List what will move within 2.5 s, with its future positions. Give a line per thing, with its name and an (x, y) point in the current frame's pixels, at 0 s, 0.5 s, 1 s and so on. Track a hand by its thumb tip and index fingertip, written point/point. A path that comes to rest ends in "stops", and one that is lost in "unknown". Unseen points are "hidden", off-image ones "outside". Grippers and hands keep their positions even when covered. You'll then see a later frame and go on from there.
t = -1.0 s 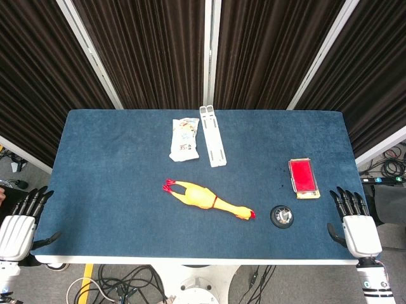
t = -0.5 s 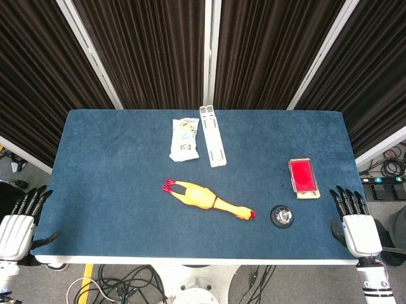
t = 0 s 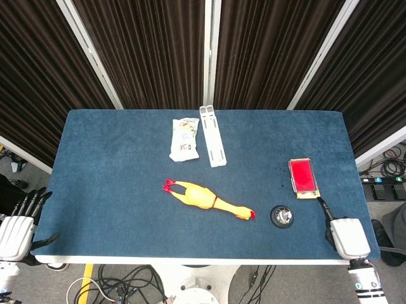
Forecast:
right robot hand: (331, 226)/(318, 198) (308, 236)/(292, 212) (305, 237)/(290, 212) (303, 236)/(287, 213) stops

